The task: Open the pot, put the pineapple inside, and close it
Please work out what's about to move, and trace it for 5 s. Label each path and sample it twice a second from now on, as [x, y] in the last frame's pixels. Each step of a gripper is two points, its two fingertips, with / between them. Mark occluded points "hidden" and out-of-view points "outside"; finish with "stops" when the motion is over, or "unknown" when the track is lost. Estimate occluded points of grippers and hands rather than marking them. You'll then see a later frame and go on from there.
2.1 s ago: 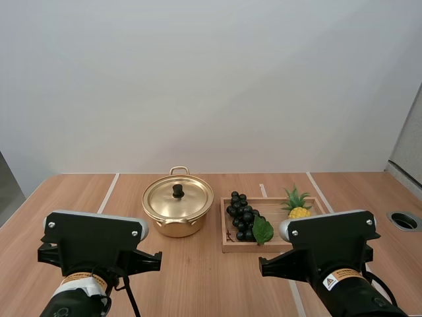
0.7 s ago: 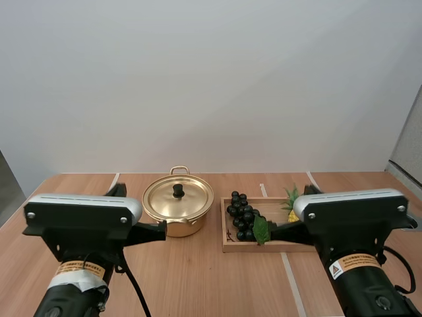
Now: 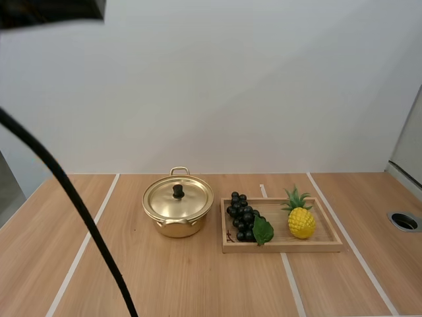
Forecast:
robot's left gripper: outside outside outside [128, 62]/[128, 62] [151, 142]/[151, 142] [159, 154]/[178, 157] [165, 181]/[184, 183] [169, 182]/[187, 186] [169, 187]/[186, 192] [171, 188]/[189, 193] [176, 192]/[185, 195]
robot's right gripper: outside outside [336, 7]/[336, 7] [313, 60]/[313, 60] [305, 140]/[305, 140] [303, 155]/[303, 155] [303, 155]/[303, 155] [299, 155]/[299, 155] stops

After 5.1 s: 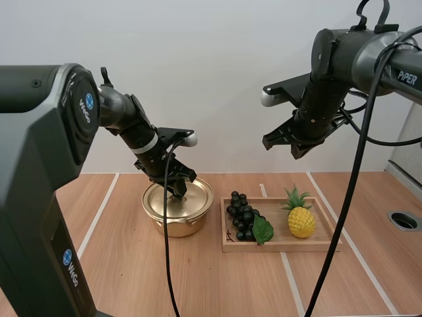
gold pot lid with black knob: [178, 197] [177, 193] [162, 61] hidden hidden hidden hidden hidden hidden hidden hidden
yellow toy pineapple: [299, 216] [299, 216] [299, 216] [299, 216] [299, 216] [299, 216] [299, 216] [299, 216] [300, 216] [302, 197] [311, 109]
robot's left gripper: [176, 193]/[185, 196] [176, 186]/[184, 189] [162, 38]/[174, 44] outside outside outside outside outside stops
robot's right gripper: [297, 153]/[297, 153] [297, 153]/[297, 153] [310, 154]/[310, 154] [307, 173]/[307, 173] [300, 195]/[314, 191] [291, 211]/[320, 203] [289, 220]/[317, 213] [286, 228]/[314, 221] [286, 232]/[313, 224] [288, 230]/[312, 222] [296, 136]/[323, 128]

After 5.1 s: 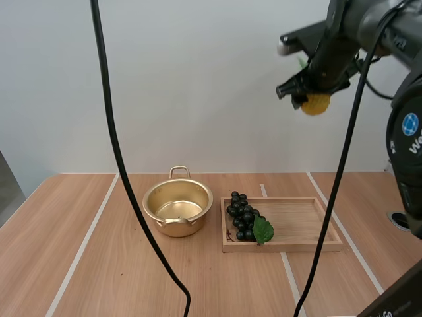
yellow toy pineapple: [313, 91] [259, 66] [199, 106] [180, 148] [179, 177] [180, 194] [183, 197] [186, 201] stops
robot's right gripper: [296, 110]/[324, 101] [242, 77]/[269, 70] [184, 119]/[206, 111] [168, 162]/[186, 151] [167, 197]/[184, 185] [170, 212]/[186, 199] [174, 221]/[190, 208] [177, 221]/[192, 207] [178, 221]/[194, 206] [178, 215]/[196, 199] [177, 186]/[194, 169]

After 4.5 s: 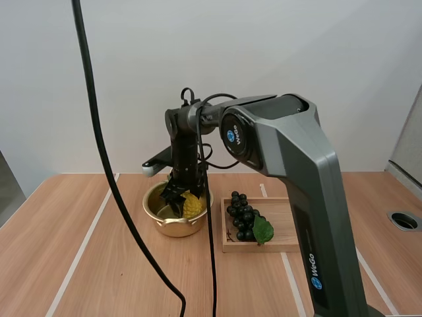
gold pot lid with black knob: hidden hidden hidden hidden hidden [156, 17] [173, 61] [174, 112] [177, 142] [179, 164] [178, 180]
robot's left gripper: outside outside outside outside outside outside [169, 49]/[180, 54] [172, 99]/[183, 103] [176, 140]/[186, 143] [177, 157]/[186, 160] [177, 173]/[186, 177]
robot's right gripper: [178, 215]/[196, 199] [177, 186]/[194, 169] [175, 147]/[195, 129] [229, 79]/[260, 63] [287, 45]/[326, 33] [300, 36]/[333, 27] [322, 49]/[322, 49] [311, 104]/[311, 104] [309, 125]/[309, 125] stops

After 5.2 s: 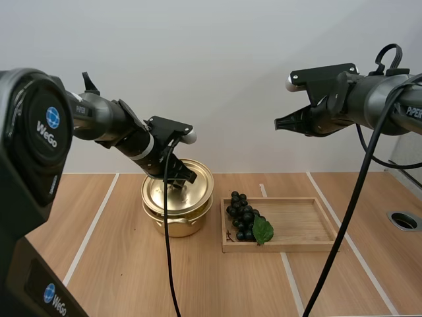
gold pot lid with black knob: [177, 187] [177, 197] stops
robot's left gripper: [176, 178]/[185, 182] [175, 189]/[183, 193] [175, 190]/[184, 194] [168, 189]/[190, 198] [161, 112]/[187, 125] [153, 15]/[153, 16] outside [89, 7]/[89, 7] [100, 78]/[100, 78] [121, 141]/[122, 141] [133, 193]/[139, 194]
robot's right gripper: [309, 126]/[309, 126] [309, 126]/[309, 126] [309, 126]/[309, 126] [309, 126]/[309, 126] [309, 126]/[309, 126] [315, 107]/[316, 107] [351, 30]/[351, 30] [329, 5]/[329, 5] [323, 43]/[323, 43] [311, 127]/[311, 127] [305, 173]/[305, 173]

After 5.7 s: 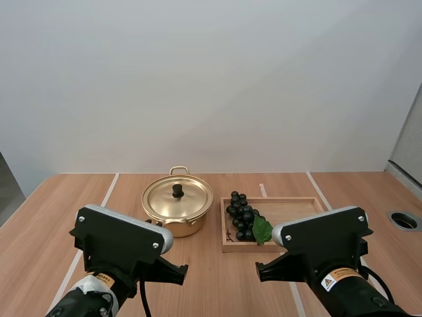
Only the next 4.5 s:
robot's left gripper: [149, 226]/[158, 229] [152, 228]/[161, 231] [136, 229]/[136, 229] [125, 227]/[125, 227] [123, 227]/[123, 227] [123, 227]/[123, 227] [123, 227]/[123, 227] [136, 227]/[136, 227] stops

